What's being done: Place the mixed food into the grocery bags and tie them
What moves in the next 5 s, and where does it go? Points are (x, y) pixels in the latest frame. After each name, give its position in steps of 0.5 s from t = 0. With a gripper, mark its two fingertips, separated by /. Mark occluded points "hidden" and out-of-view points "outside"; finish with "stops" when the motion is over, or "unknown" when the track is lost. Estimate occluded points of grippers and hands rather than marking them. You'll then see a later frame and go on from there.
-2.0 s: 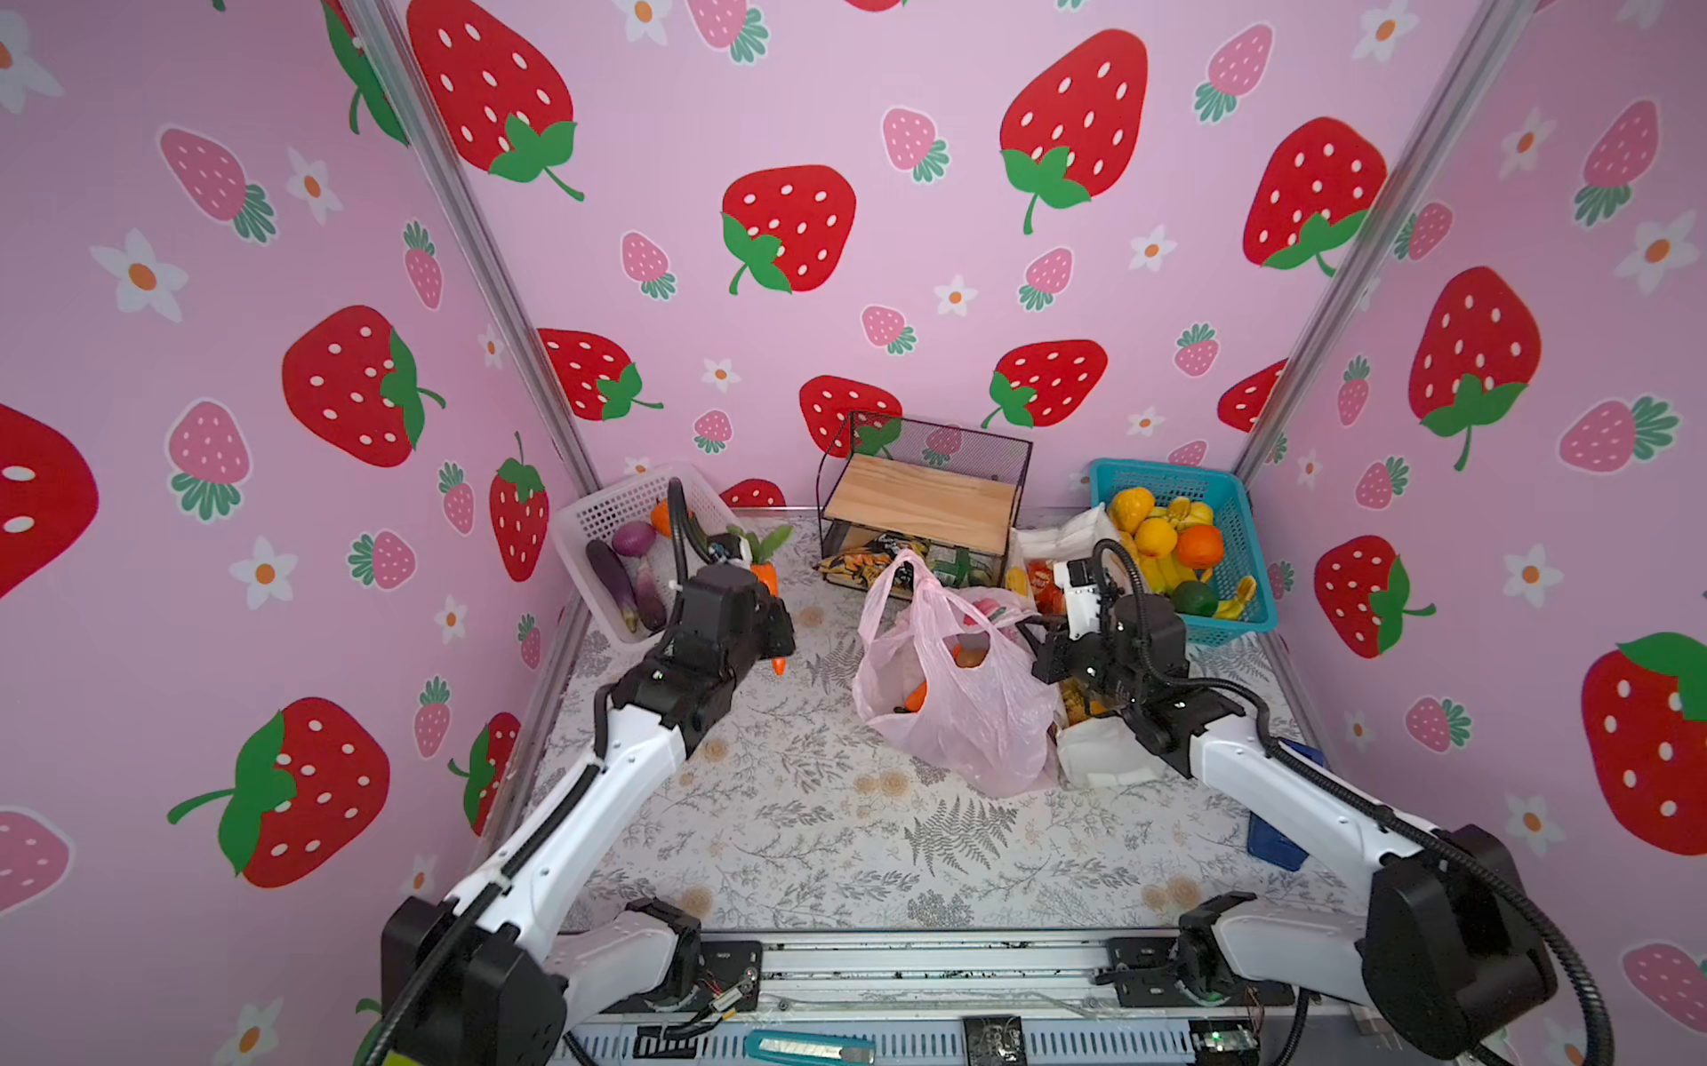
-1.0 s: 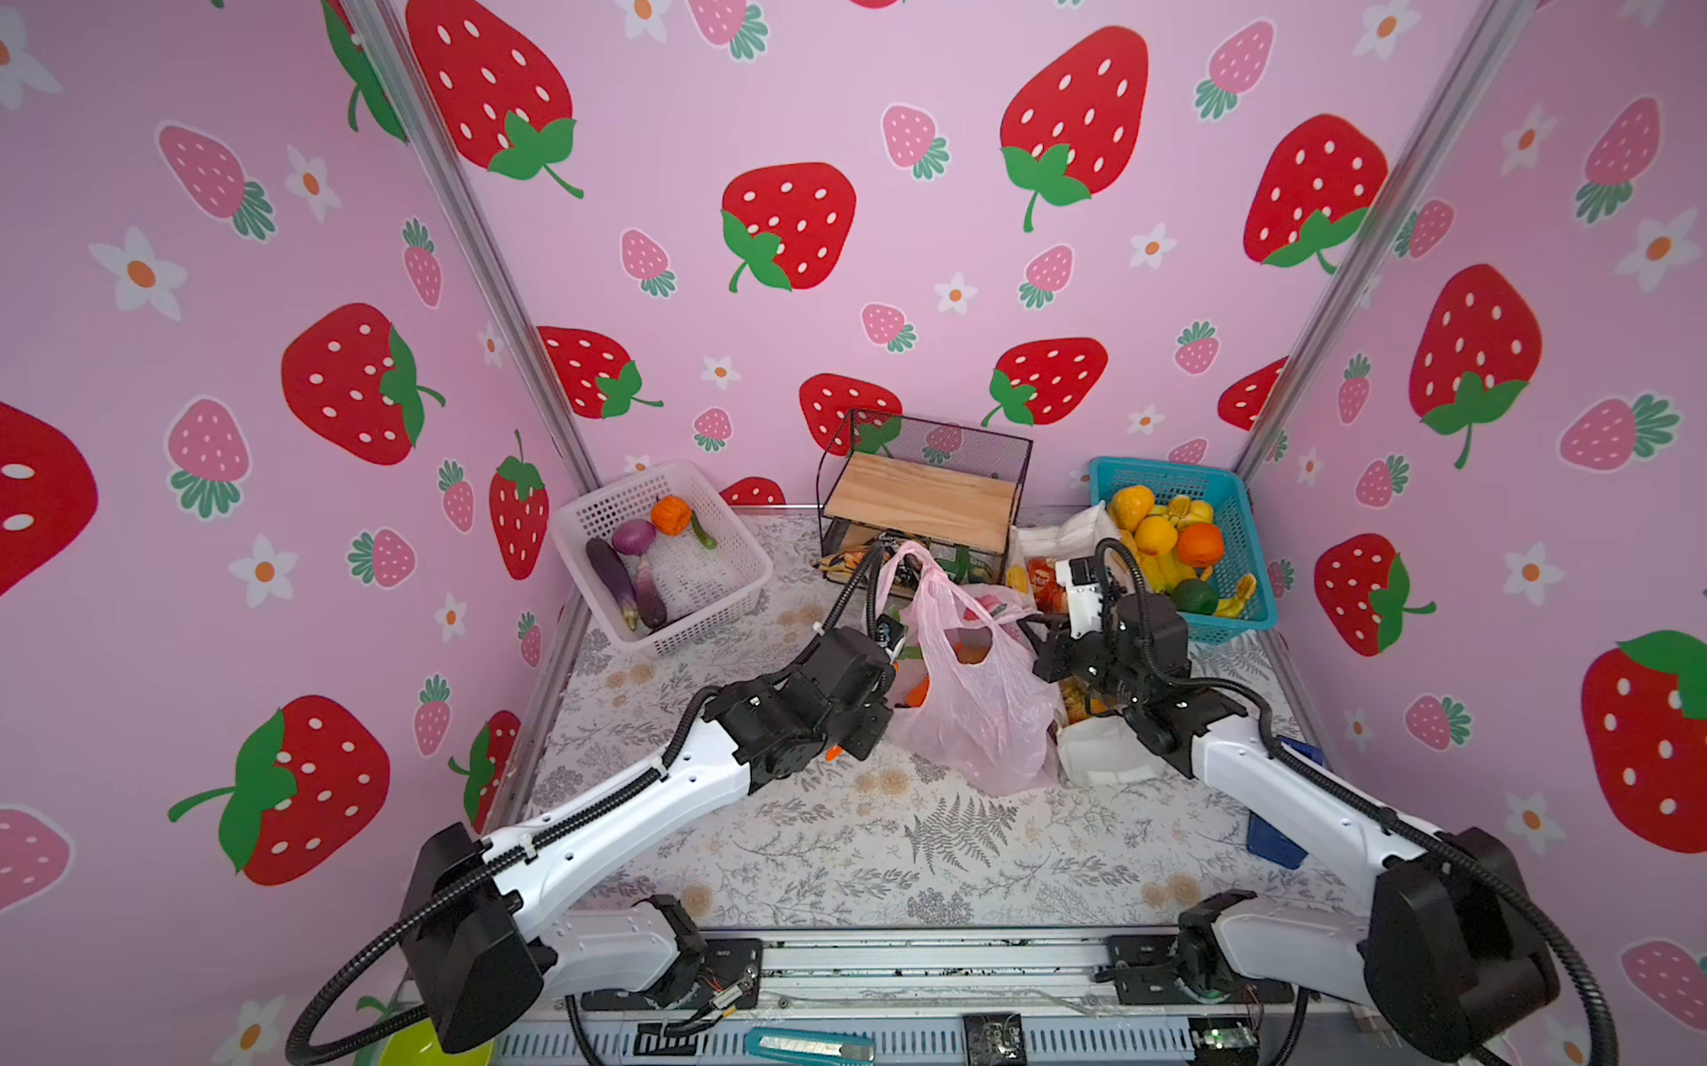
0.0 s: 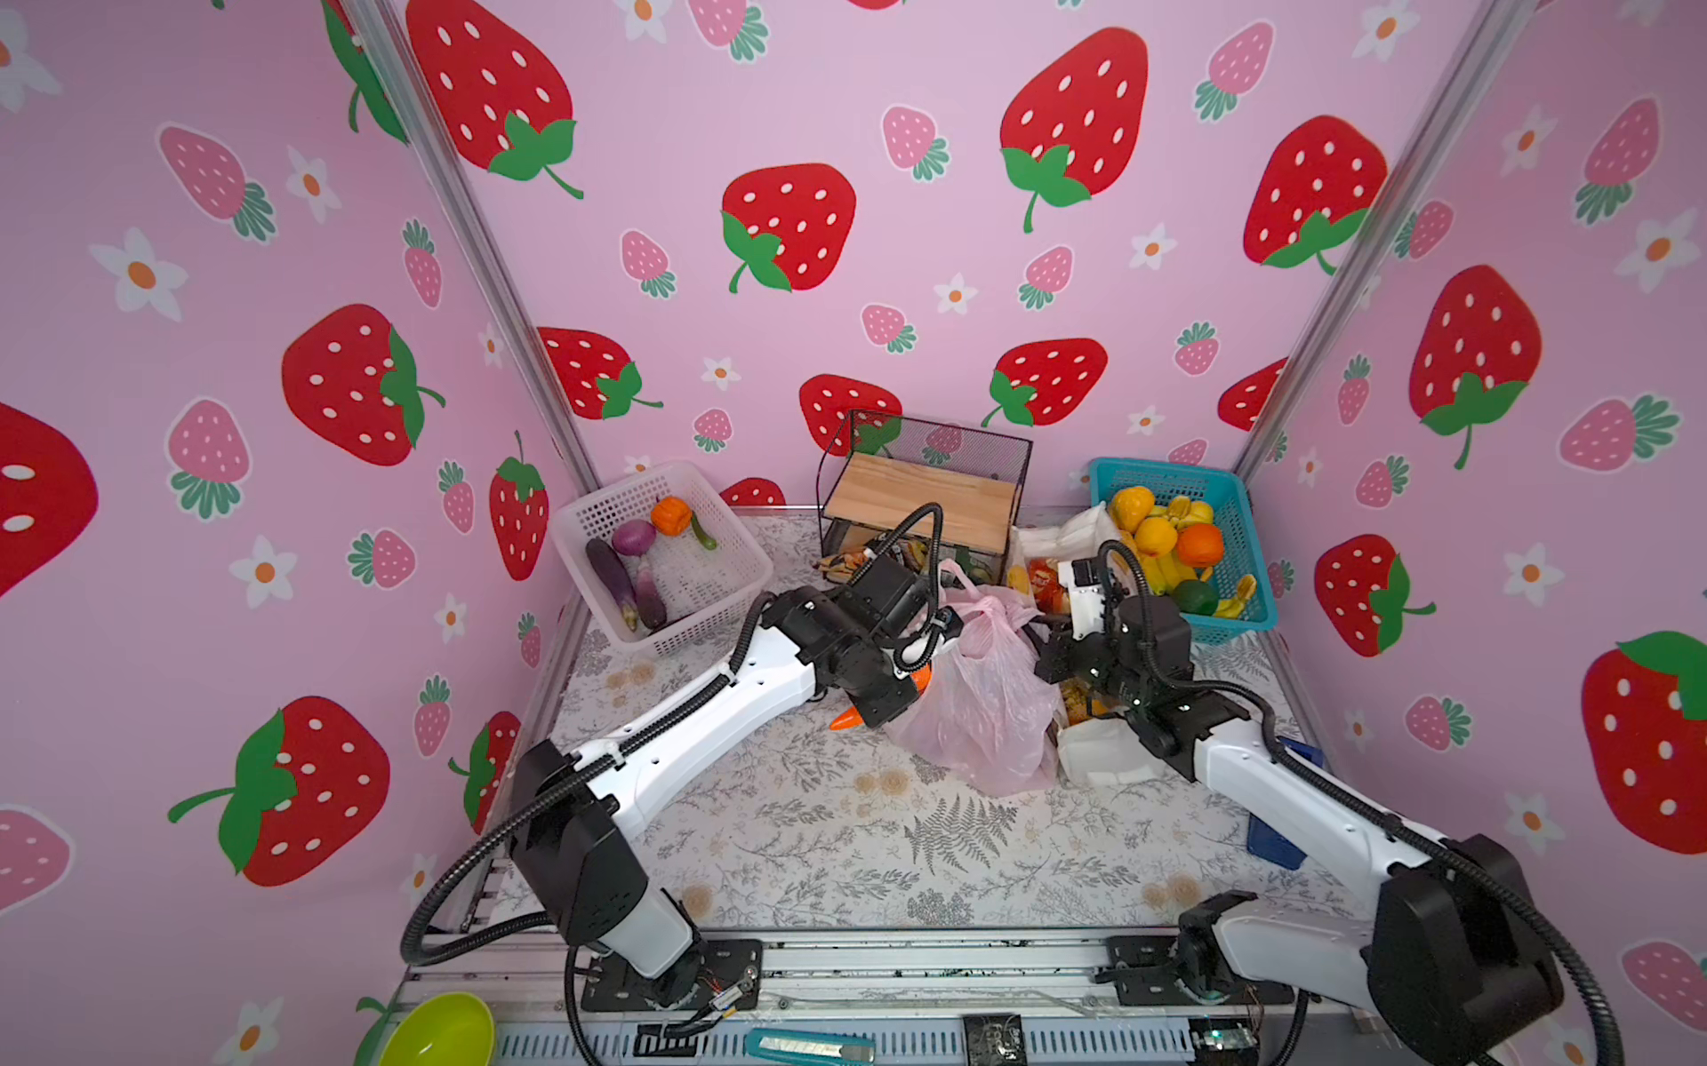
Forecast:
orange carrot with green top: (891, 696) (907, 692) (922, 689) (929, 688) (920, 690) (920, 688) (912, 714) (884, 728) (875, 733) (875, 733) (878, 706)
pink plastic bag: (974, 690) (970, 691) (967, 692) (965, 692) (963, 688) (963, 688) (942, 682) (915, 694) stops
robot's left gripper: (889, 686)/(899, 702) (868, 715)/(878, 731) (917, 655)/(926, 675) (924, 650)/(945, 685) (840, 633)/(882, 664) (899, 586)/(920, 600) (868, 622)/(868, 622) (847, 626)/(847, 626) (846, 630)/(846, 630) (840, 629)/(841, 629) (830, 628)/(831, 628)
robot's right gripper: (1021, 619)/(1022, 619) (1021, 619)/(1022, 619) (1021, 619)/(1022, 619) (1021, 619)/(1022, 619) (1022, 619)/(1022, 619) (1021, 619)/(1022, 619) (957, 575)/(959, 574) (941, 581)/(992, 552) (869, 701)/(907, 631) (871, 671)/(911, 616) (909, 628)/(909, 627)

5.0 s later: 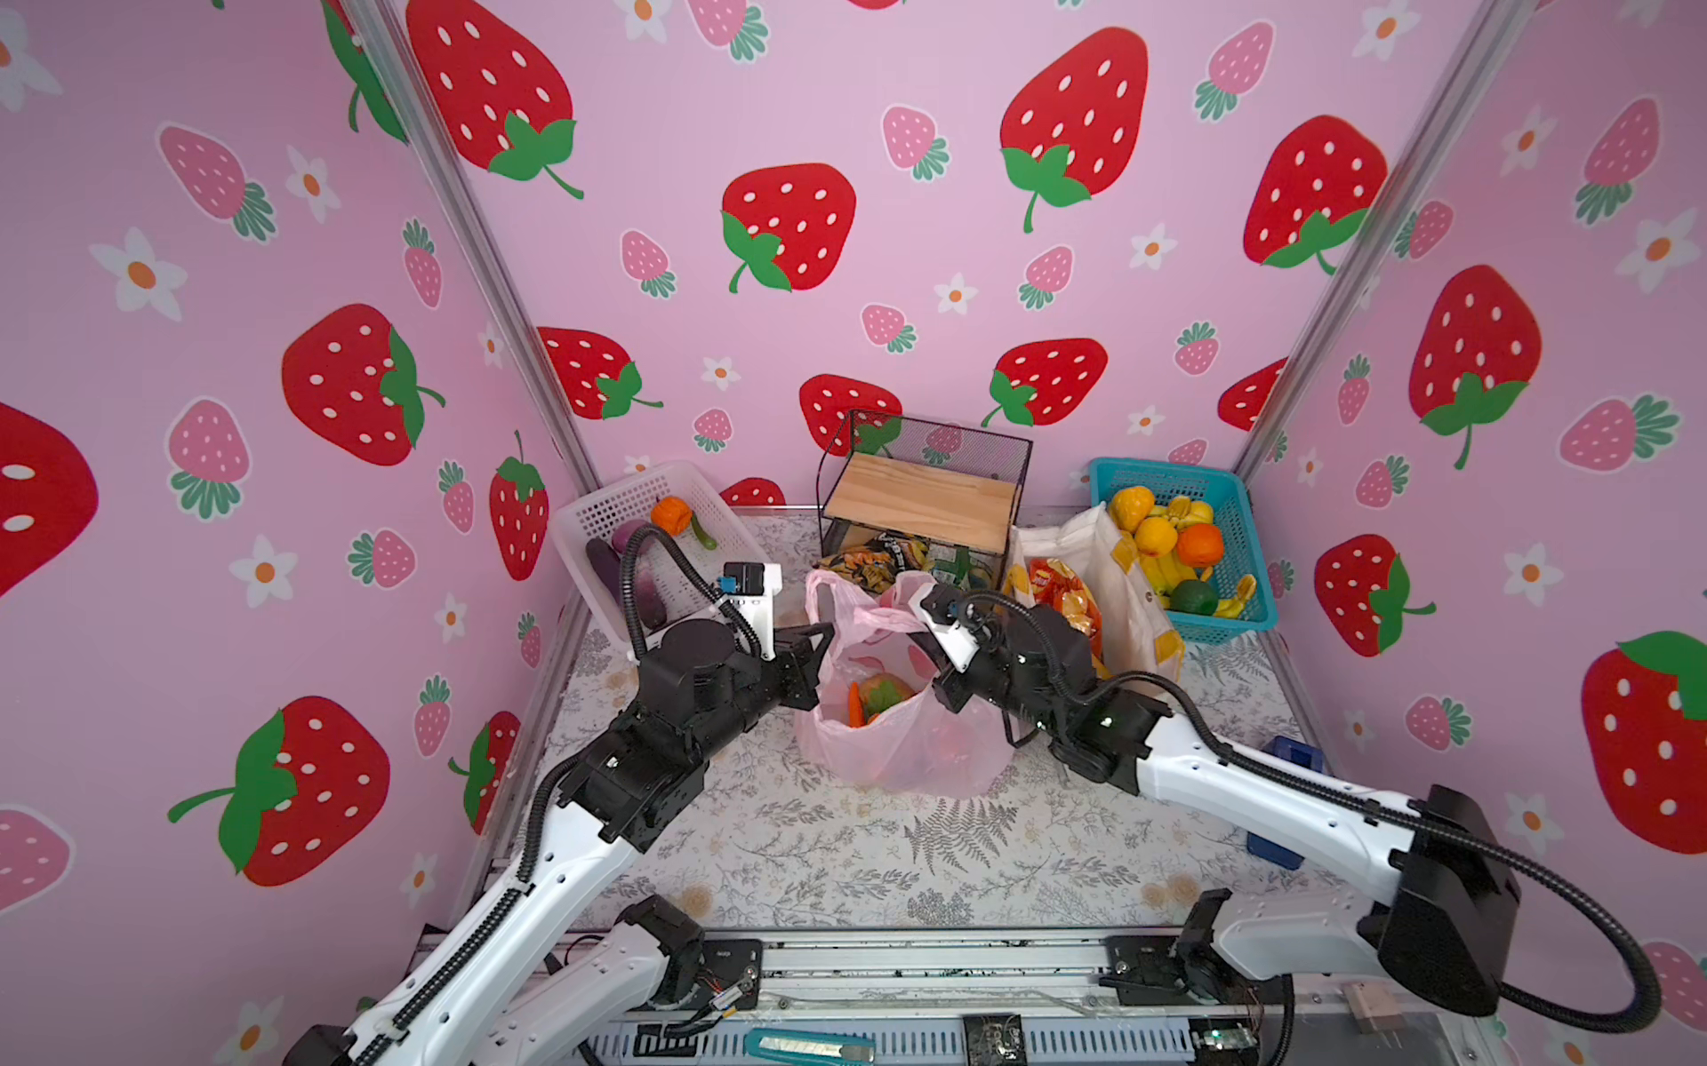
pink plastic bag: (907, 696) (926, 672) (940, 672) (946, 674) (947, 679) (945, 676) (939, 674) (926, 672) stops
robot's left gripper: (830, 628)/(831, 628) (816, 627)/(824, 627) (787, 621)/(840, 648) (814, 561)/(860, 598) (872, 521)/(888, 542) (849, 534)/(855, 540) (844, 556)/(858, 565) (758, 538)/(758, 538) (769, 567)/(770, 567) (773, 561)/(811, 582) (806, 564)/(836, 606)
robot's right gripper: (909, 628)/(909, 627) (966, 573)/(966, 573) (992, 571)/(993, 571) (992, 575)/(993, 575) (988, 579)/(989, 579) (982, 572)/(982, 571) (980, 573)/(981, 573) (994, 560)/(995, 560) stops

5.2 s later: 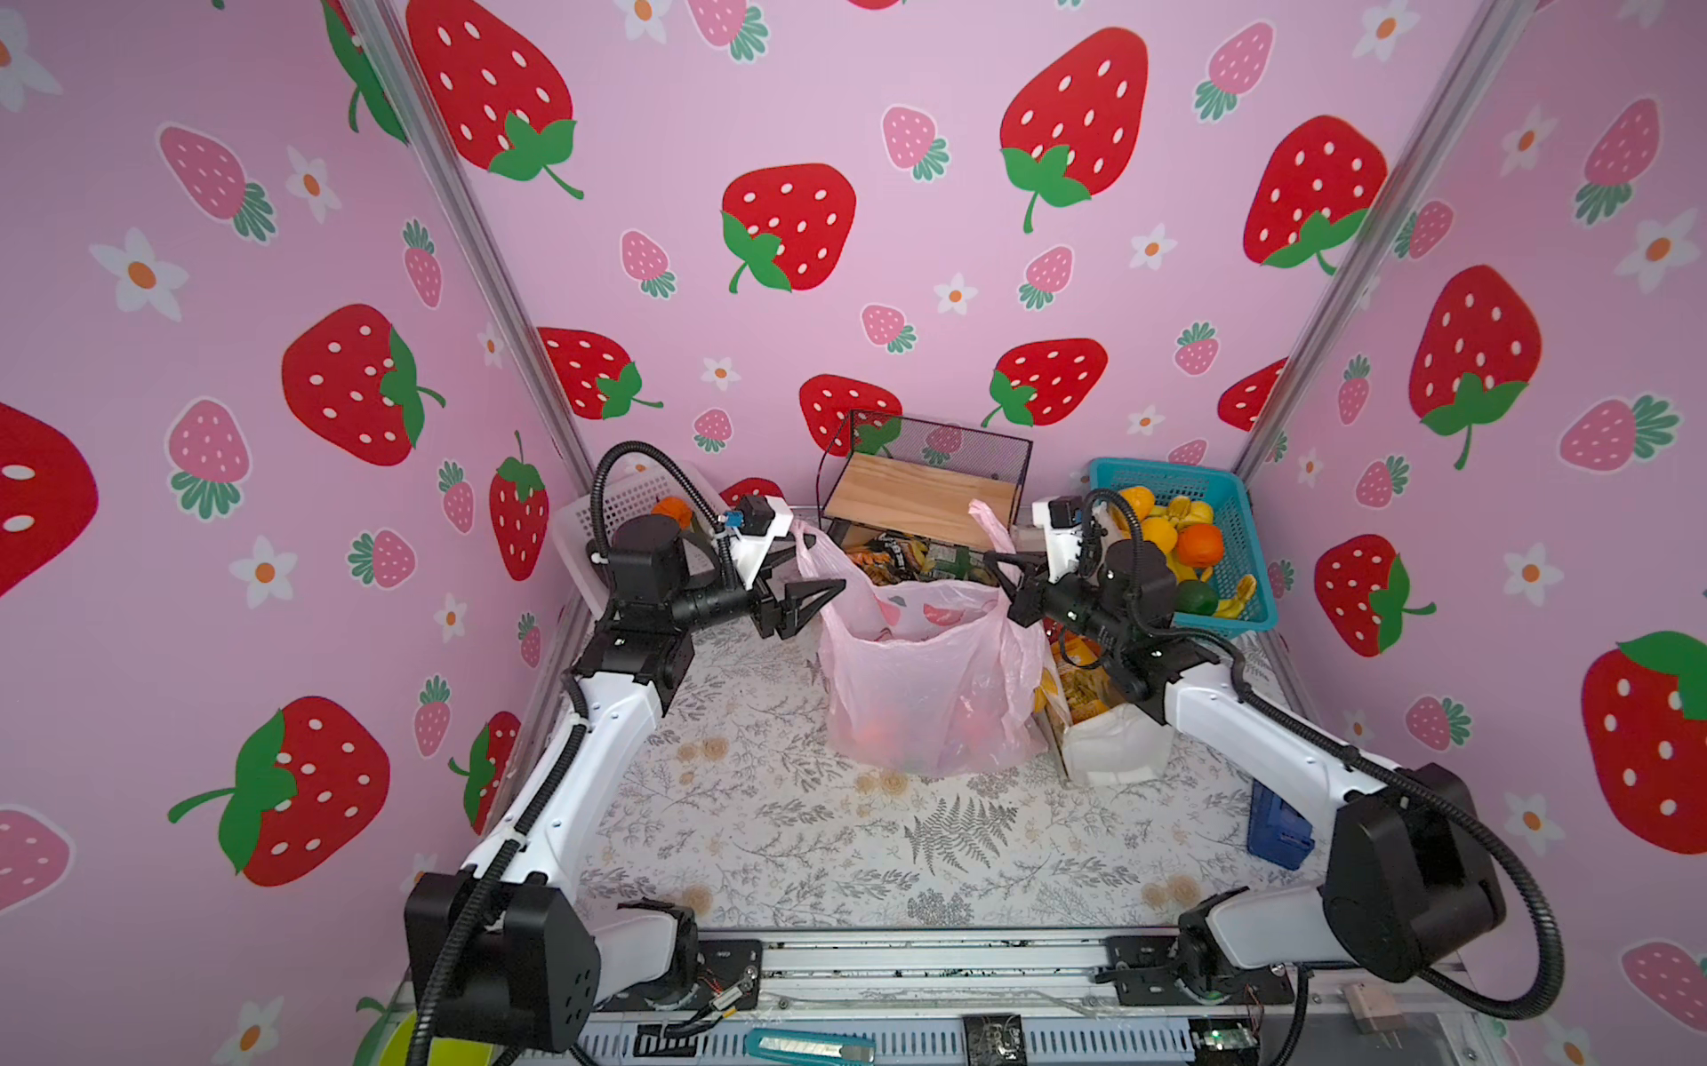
robot's left gripper: (816, 541)/(843, 583) (824, 516)/(849, 554) (807, 532)/(833, 568) (824, 511)/(845, 543) (820, 533)/(845, 566) (867, 508)/(876, 522) (785, 539)/(785, 539) (817, 578)/(818, 578) stops
robot's right gripper: (986, 556)/(986, 556) (983, 555)/(984, 555) (979, 556)/(980, 556) (979, 556)/(980, 556) (979, 556)/(979, 556) (978, 557)/(978, 557) (1006, 552)/(1006, 551) (994, 571)/(1010, 563) (952, 568)/(1020, 516) (826, 680)/(868, 606) (809, 668)/(823, 644)

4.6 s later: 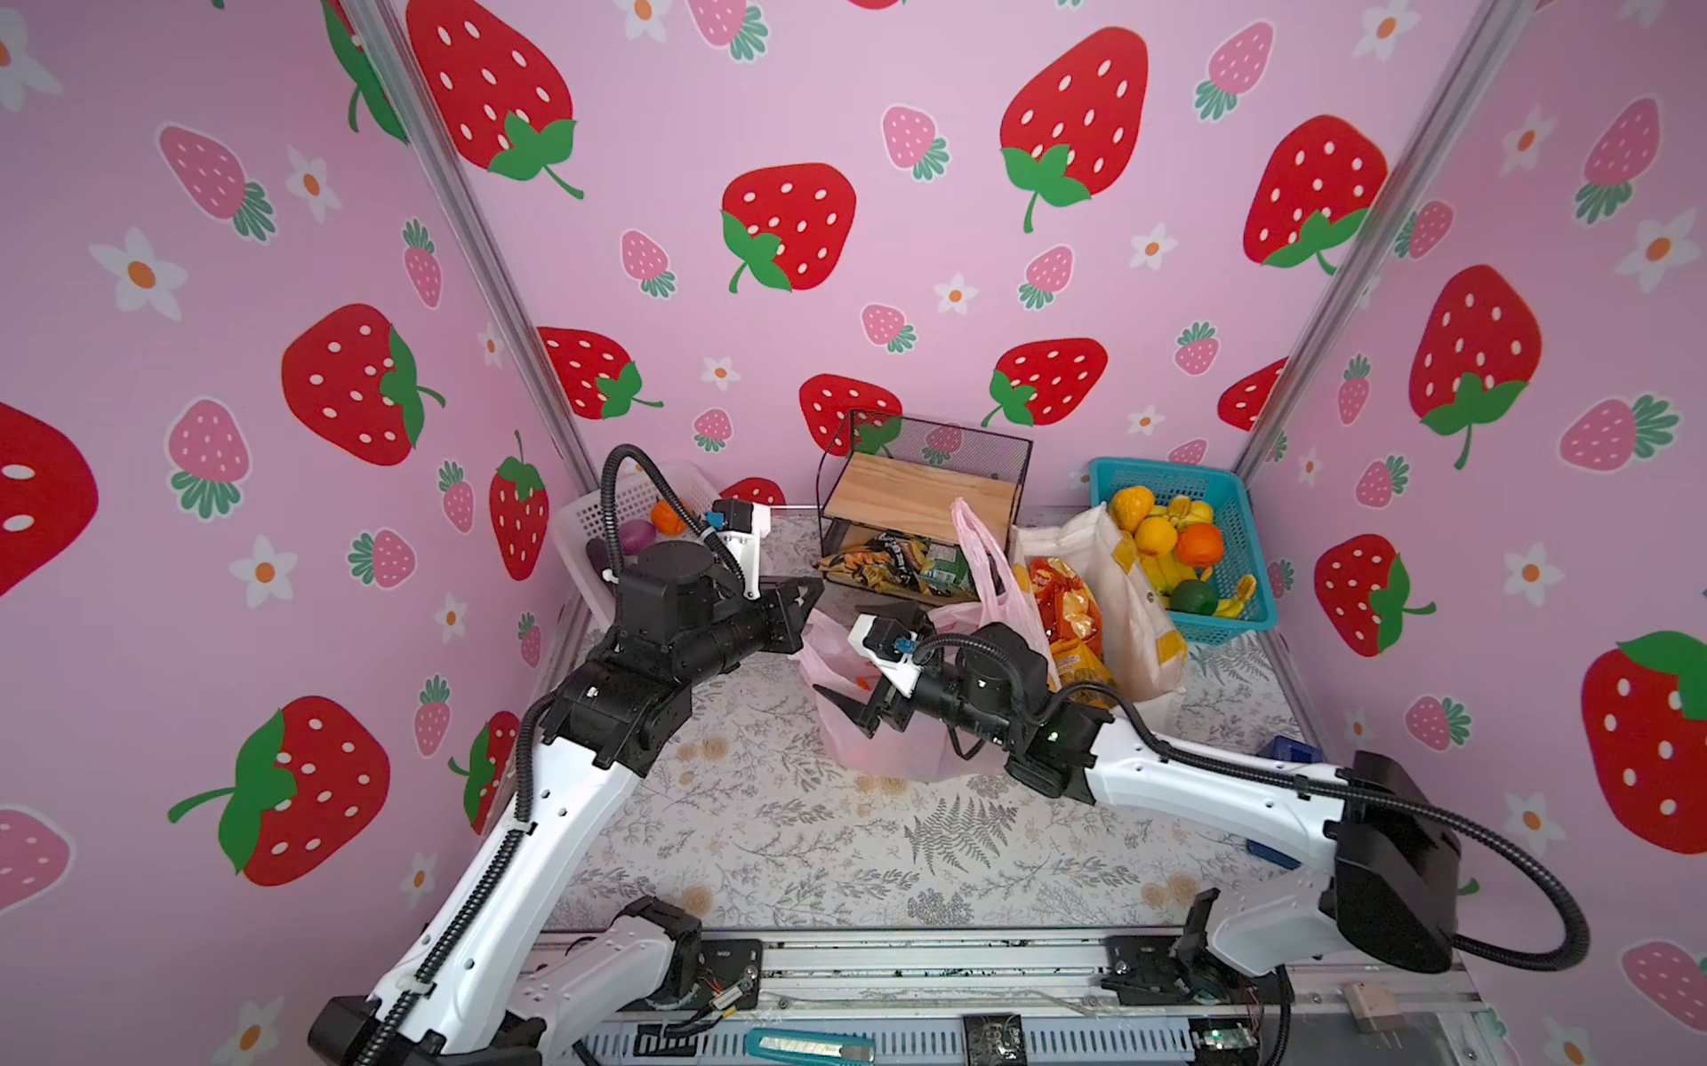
robot's left gripper: (822, 585)/(822, 585) (823, 587)/(824, 587) (795, 601)/(843, 631) (817, 628)/(847, 680) (850, 637)/(850, 638) (849, 626)/(850, 626) (847, 634)/(848, 634) (833, 604)/(834, 604) (820, 595)/(820, 595) (821, 595)/(821, 595) (751, 577)/(796, 586)
robot's right gripper: (815, 687)/(854, 613) (817, 658)/(820, 653) (848, 661)/(848, 660) (847, 700)/(847, 699) (844, 712)/(843, 688) (812, 690)/(856, 637) (835, 661)/(863, 649) (824, 703)/(880, 643) (952, 607)/(1007, 561) (923, 596)/(945, 575) (965, 615)/(965, 615)

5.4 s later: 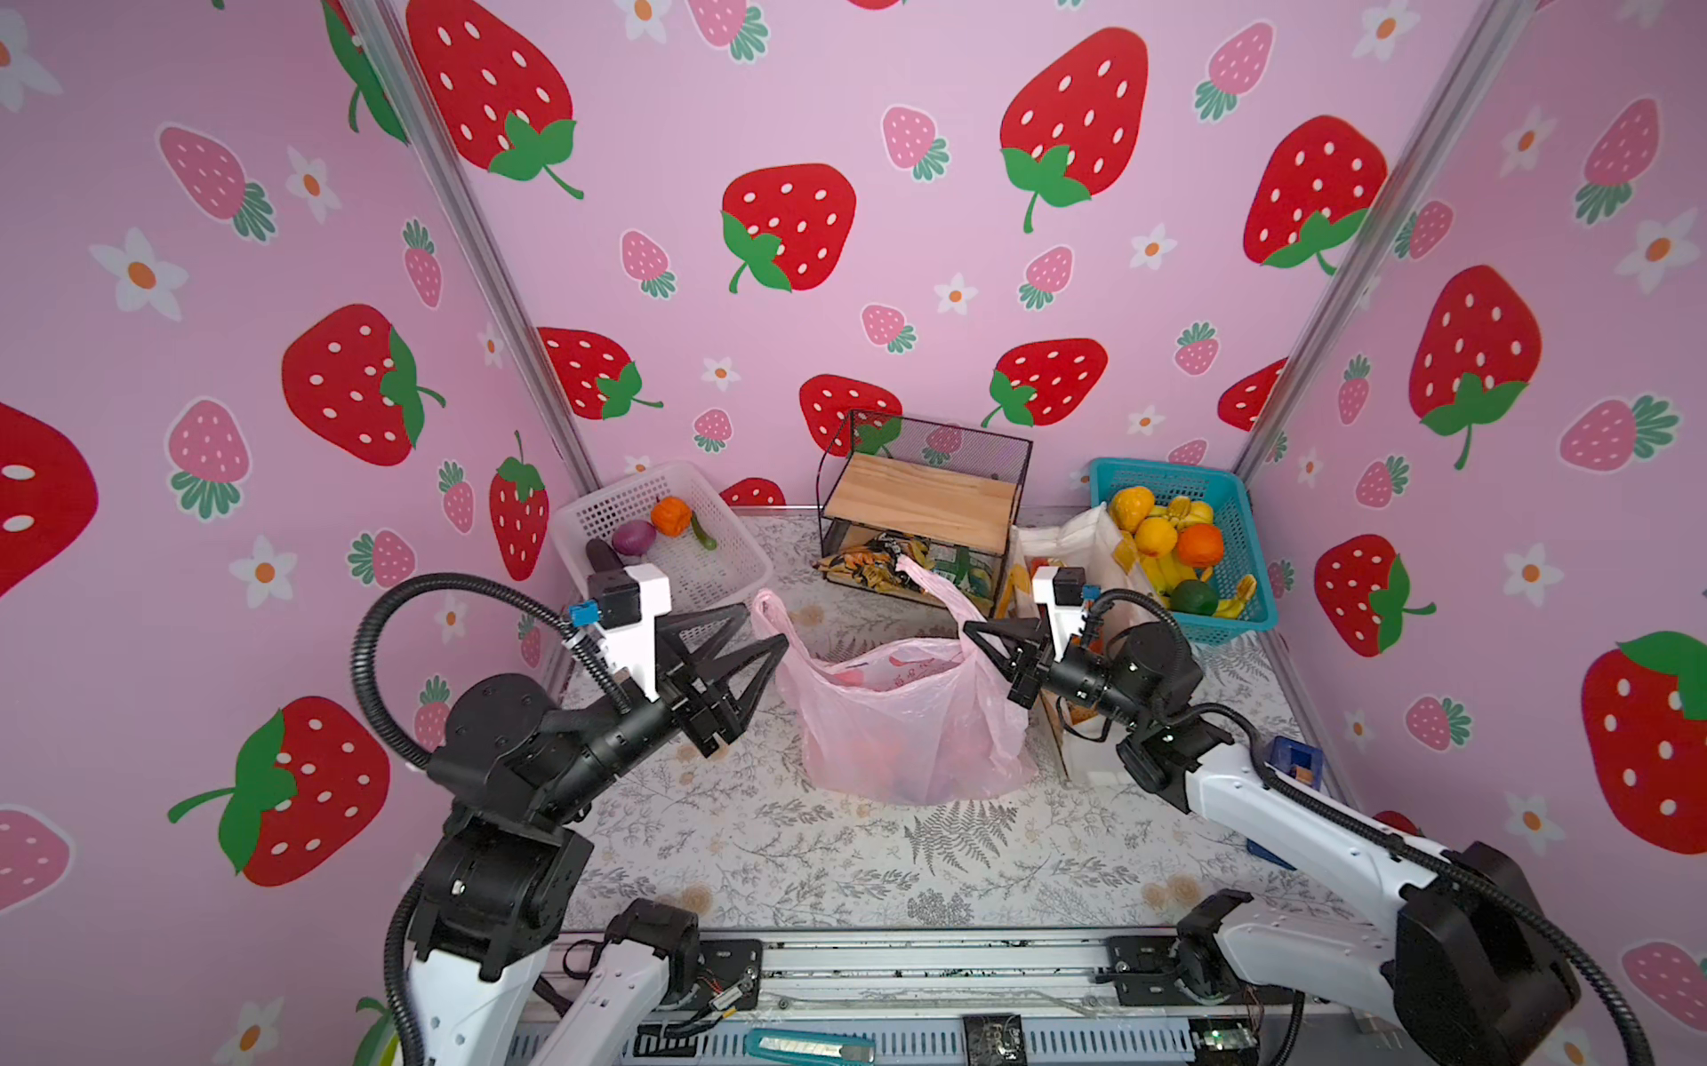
robot's left gripper: (750, 608)/(787, 636) (879, 611)/(920, 631) (917, 574)/(935, 582) (935, 583)/(935, 583) (935, 593)/(935, 593) (934, 596)/(935, 596) (923, 587)/(943, 597) (780, 611)/(823, 659) (769, 612)/(805, 634) (798, 595)/(820, 624) (816, 601)/(822, 614)
robot's right gripper: (966, 624)/(966, 624) (961, 626)/(961, 626) (960, 629)/(960, 628) (947, 640)/(973, 599) (925, 639)/(931, 626) (929, 674)/(948, 635) (937, 621)/(938, 620) (969, 591)/(970, 591) stops

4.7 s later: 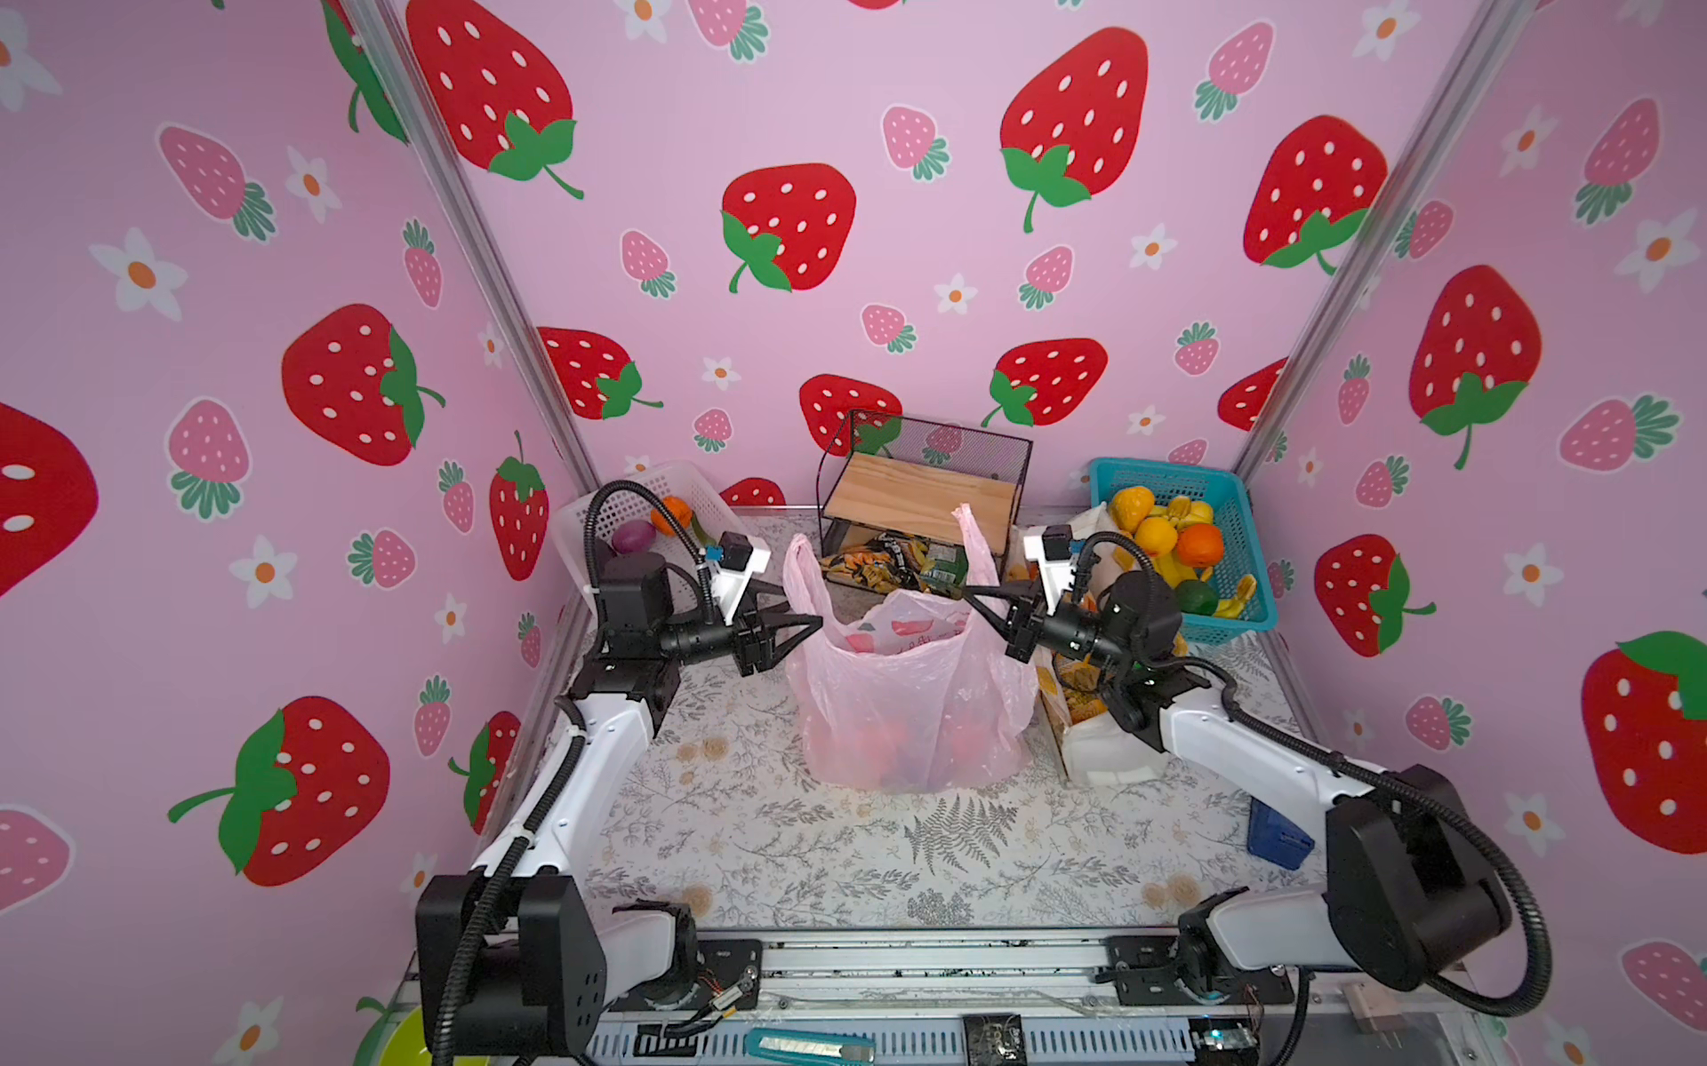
robot's left gripper: (805, 597)/(820, 621) (820, 603)/(827, 618) (803, 599)/(815, 629) (833, 613)/(833, 614) (898, 633)/(899, 634) (907, 612)/(907, 613) (915, 618)/(915, 618) (911, 615)/(911, 616) (882, 576)/(903, 620) (937, 538)/(956, 561) (936, 565)/(936, 566)

